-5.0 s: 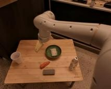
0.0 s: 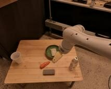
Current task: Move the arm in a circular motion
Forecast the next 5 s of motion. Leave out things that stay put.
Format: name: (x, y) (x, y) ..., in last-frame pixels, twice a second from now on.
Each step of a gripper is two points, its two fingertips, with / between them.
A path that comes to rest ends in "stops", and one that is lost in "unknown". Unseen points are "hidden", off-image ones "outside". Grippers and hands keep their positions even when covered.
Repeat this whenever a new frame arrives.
robot's right gripper: (54, 61)/(65, 49) (48, 57)/(58, 46) (44, 61)/(53, 49) (34, 72)/(43, 56) (32, 67)/(39, 52) (37, 55)/(43, 43) (39, 53)/(46, 43) (41, 50)/(47, 40) (43, 48)/(49, 38) (42, 47)/(49, 37) (48, 45)/(55, 36)

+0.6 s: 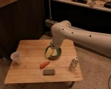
robot's right gripper: (47, 57)/(57, 46) (43, 63)/(51, 50) (33, 72)/(42, 56) (33, 64)/(40, 50) (38, 54)/(43, 43) (39, 53)/(45, 42) (41, 50)/(47, 40) (43, 48)/(49, 38) (43, 47)/(49, 37) (49, 45)/(56, 36) (57, 45)/(66, 36)

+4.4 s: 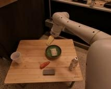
robot's right gripper: (48, 45)/(55, 36) (55, 44)/(64, 35) (65, 47)/(74, 38) (72, 53)/(82, 43) (70, 60)/(80, 49) (64, 63)/(74, 51) (54, 63)/(64, 50) (50, 60)/(60, 47) (52, 58)/(61, 46) stops

